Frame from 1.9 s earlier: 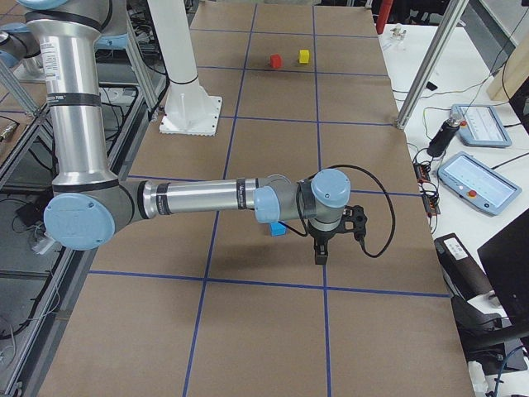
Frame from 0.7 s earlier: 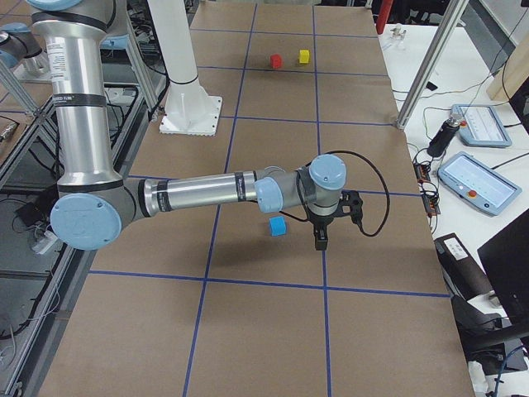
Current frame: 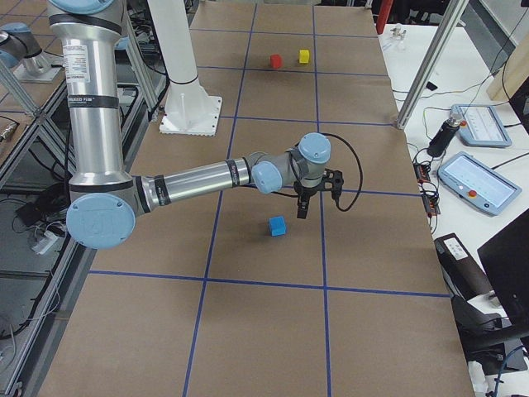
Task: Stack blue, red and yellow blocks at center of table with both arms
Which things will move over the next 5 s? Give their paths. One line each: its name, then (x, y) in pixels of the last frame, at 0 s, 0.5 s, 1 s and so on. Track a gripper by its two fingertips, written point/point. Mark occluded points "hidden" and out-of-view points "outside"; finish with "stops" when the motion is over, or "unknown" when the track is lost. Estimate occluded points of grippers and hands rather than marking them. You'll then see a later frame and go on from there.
blue block: (277, 226) (277, 226) (277, 226) (279, 223) (286, 216) (302, 172) (306, 142) (300, 128) (295, 115) stops
robot's left gripper: outside outside outside outside outside outside outside outside outside outside (312, 4)/(311, 12)
robot's right gripper: (301, 192)/(299, 215) (283, 204)/(284, 225) (275, 210)/(278, 231) (273, 217)/(278, 237) (279, 215)/(282, 227) (306, 166)/(309, 177) (303, 120)/(305, 128) (294, 111)/(295, 118) (293, 109)/(293, 116) (295, 105)/(295, 117) (311, 106)/(309, 121)

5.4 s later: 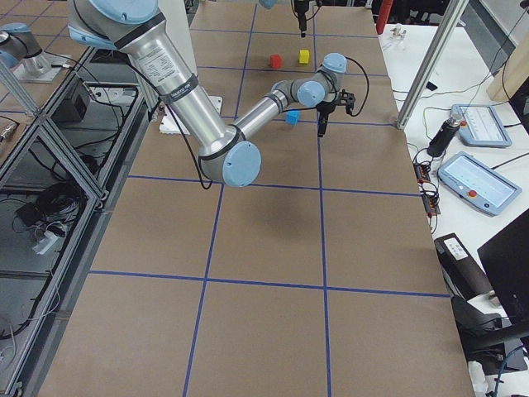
red block: (275, 61) (275, 61) (275, 61) (275, 61) (275, 61) (281, 68) (289, 77) (298, 86) (294, 94) (292, 102) (292, 104)
robot's left gripper: (301, 28)/(303, 36) (283, 48)/(286, 57) (278, 50)/(280, 59) (275, 53)/(278, 62) (275, 56)/(277, 62) (277, 55)/(278, 61) (288, 66)/(287, 72) (299, 82)/(297, 89) (299, 95)/(296, 101) (294, 100)/(290, 106) (294, 102)/(290, 108)
robot's right gripper: (321, 121)/(320, 137) (326, 137)/(326, 154) (327, 139)/(327, 155) (326, 141)/(326, 157) (326, 142)/(326, 159) (325, 143)/(325, 159) stops

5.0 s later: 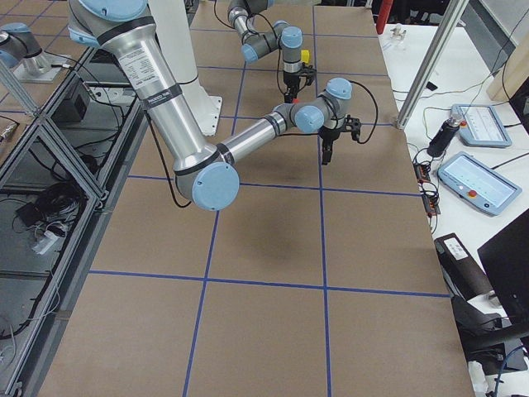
robot's left gripper: (294, 102)/(290, 108) (295, 103)/(291, 109) (295, 103)/(291, 110) (295, 103)/(291, 110) (297, 99)/(292, 110) (308, 71)/(305, 81) (309, 43)/(308, 52) (306, 40)/(306, 49) (307, 45)/(307, 54) (307, 46)/(307, 56) (305, 50)/(306, 60)

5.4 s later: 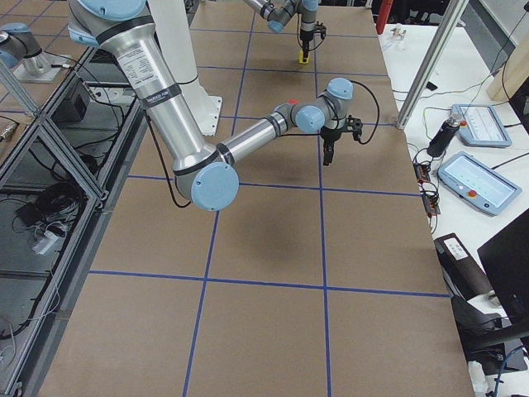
yellow block: (304, 56) (310, 52) (314, 51) (307, 66) (301, 81) (295, 94) (295, 97) (294, 98) stops
robot's left gripper: (304, 51)/(304, 60) (306, 50)/(306, 55) (317, 47)/(317, 52) (314, 61)/(313, 67) (298, 82)/(296, 89) (297, 92)/(295, 99) (297, 94)/(295, 101) (297, 94)/(294, 101) (295, 95)/(293, 102) (292, 98)/(289, 106) (294, 91)/(290, 102)
robot's right gripper: (325, 147)/(326, 164) (325, 147)/(326, 164) (326, 146)/(326, 163) (328, 148)/(328, 165) (333, 164)/(335, 184) (334, 187)/(337, 209) (332, 201)/(335, 225) stops

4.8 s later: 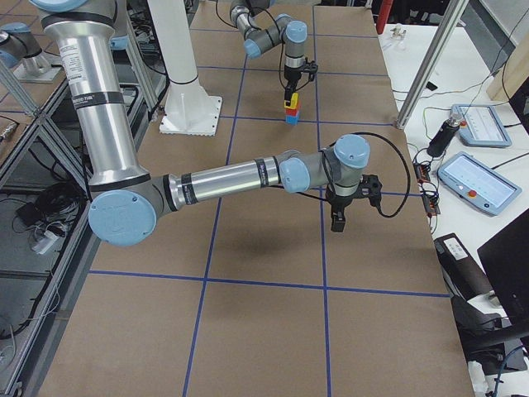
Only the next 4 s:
robot's left gripper: (293, 94)/(288, 105) (301, 69)/(297, 80) (307, 23)/(304, 32) outside outside stops
robot's right gripper: (332, 204)/(335, 228) (334, 207)/(337, 232) (321, 229)/(322, 257) (311, 245)/(312, 274) (307, 248)/(307, 278) (306, 249)/(305, 279) (305, 251)/(303, 281) (303, 254)/(301, 284) (300, 257)/(297, 287)

